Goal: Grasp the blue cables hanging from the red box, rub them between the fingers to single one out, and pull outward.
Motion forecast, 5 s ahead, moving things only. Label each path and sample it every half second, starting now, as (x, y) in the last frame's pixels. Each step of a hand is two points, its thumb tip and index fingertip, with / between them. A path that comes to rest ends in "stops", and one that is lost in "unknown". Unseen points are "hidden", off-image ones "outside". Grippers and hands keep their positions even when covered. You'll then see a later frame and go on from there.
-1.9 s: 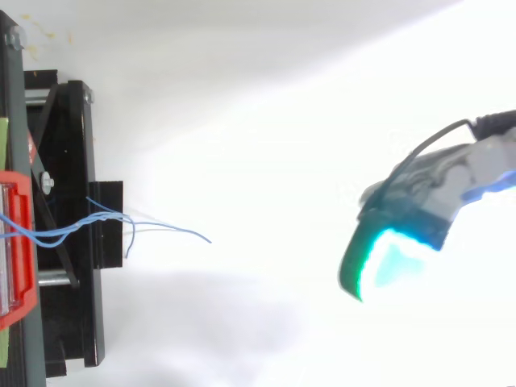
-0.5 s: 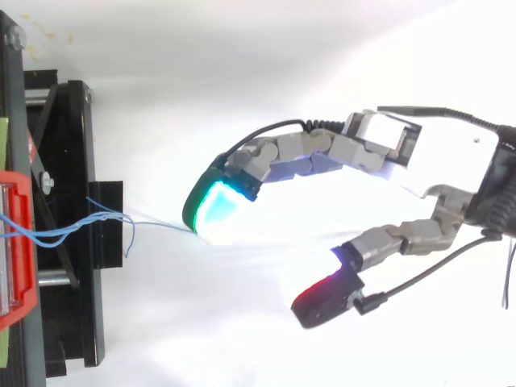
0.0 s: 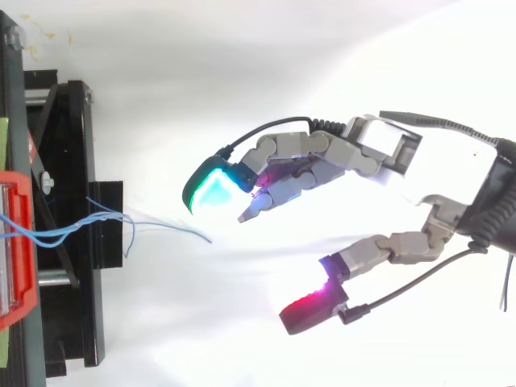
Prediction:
blue cables: (97, 222) (97, 222) (97, 222) (97, 222) (97, 222) (97, 222) (97, 226) (97, 225) (97, 225) (99, 232) (100, 212)
five-fingered robot hand: (275, 303)/(199, 220) (245, 277)/(170, 195) (229, 265)/(160, 181) (220, 265)/(157, 177) (212, 264)/(148, 194) (193, 265)/(141, 207) (158, 272)/(106, 215) (127, 273)/(81, 224) (112, 282)/(78, 251) (111, 307)/(87, 289) (106, 270)/(85, 260)

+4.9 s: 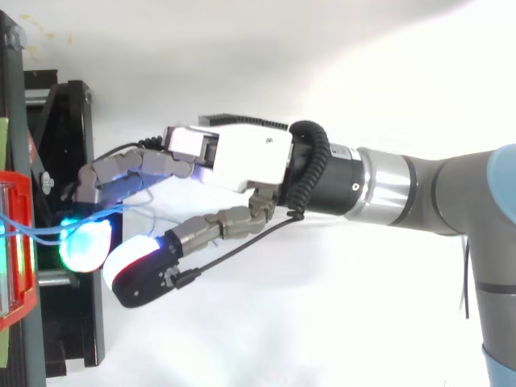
blue cables: (100, 217) (102, 192) (100, 179) (100, 178) (98, 148) (96, 117) (94, 124) (98, 132) (106, 131) (110, 127) (110, 128)
five-fingered robot hand: (106, 279)/(84, 269) (109, 234)/(89, 225) (109, 215)/(95, 206) (106, 220)/(94, 210) (106, 175)/(100, 172) (106, 131)/(105, 135) (103, 137)/(104, 144) (110, 145)/(112, 153) (121, 141)/(126, 152) (121, 126)/(129, 147) (120, 122)/(129, 146)

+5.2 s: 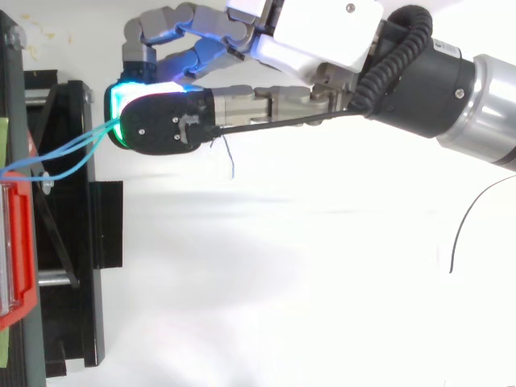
blue cables: (110, 128) (109, 128) (112, 129) (111, 131) (112, 133) (112, 134) (112, 139) (111, 149) (110, 159) (108, 150) (110, 156)
five-fingered robot hand: (119, 123)/(130, 146) (121, 131)/(131, 143) (119, 106)/(131, 148) (121, 126)/(131, 146) (126, 148)/(132, 145) (131, 149)/(134, 148) (122, 120)/(133, 149) (125, 143)/(130, 152) (137, 177)/(124, 152) (143, 186)/(130, 164) (139, 174)/(136, 170)

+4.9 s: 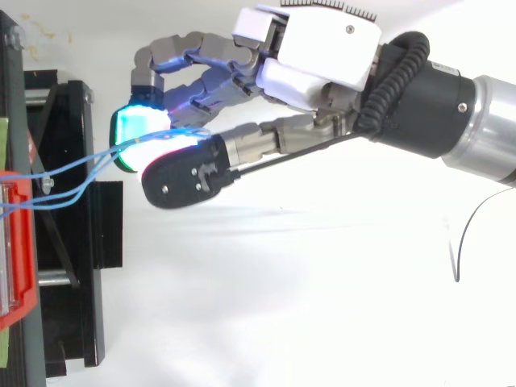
blue cables: (110, 156) (110, 159) (112, 161) (115, 163) (112, 165) (110, 168) (109, 162) (110, 156) (113, 173) (113, 179) (112, 181)
five-fingered robot hand: (140, 180)/(135, 170) (134, 150)/(136, 170) (132, 143)/(137, 170) (135, 165)/(137, 171) (138, 175)/(137, 173) (145, 193)/(135, 173) (146, 199)/(137, 179) (143, 198)/(139, 184) (145, 171)/(150, 186) (139, 164)/(148, 186) (130, 167)/(139, 185)

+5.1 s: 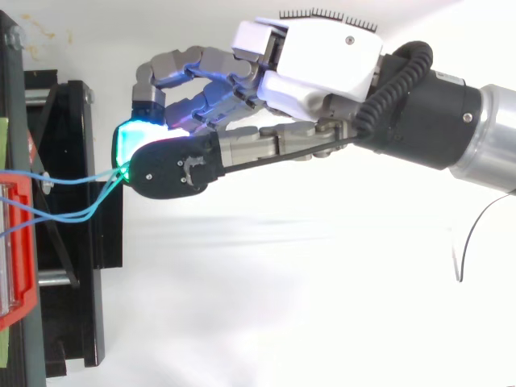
blue cables: (111, 181) (112, 177) (115, 167) (112, 176) (112, 179) (113, 178) (114, 177) (115, 179) (116, 181) (117, 181) (120, 178)
five-fingered robot hand: (128, 168)/(137, 185) (127, 164)/(134, 186) (128, 160)/(135, 187) (133, 190)/(134, 186) (132, 183)/(134, 185) (132, 187)/(134, 185) (133, 188)/(135, 185) (136, 183)/(140, 185) (139, 177)/(145, 186) (147, 182)/(151, 186) (163, 203)/(159, 186)

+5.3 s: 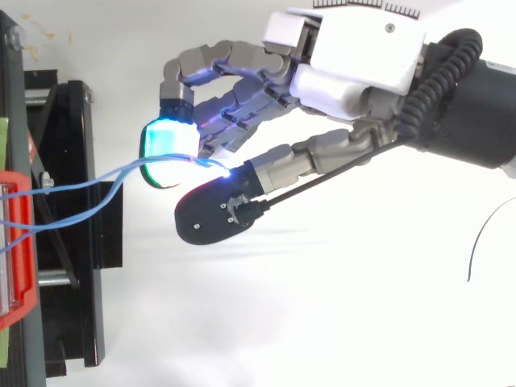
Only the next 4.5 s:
blue cables: (122, 177) (125, 177) (127, 180) (127, 183) (127, 186) stops
five-fingered robot hand: (173, 215)/(164, 186) (159, 182)/(165, 190) (158, 185)/(166, 192) (156, 177)/(165, 195) (154, 169)/(164, 198) (152, 171)/(165, 198) (157, 182)/(166, 198) (159, 185)/(168, 198) (161, 186)/(169, 198) (168, 206)/(169, 202)

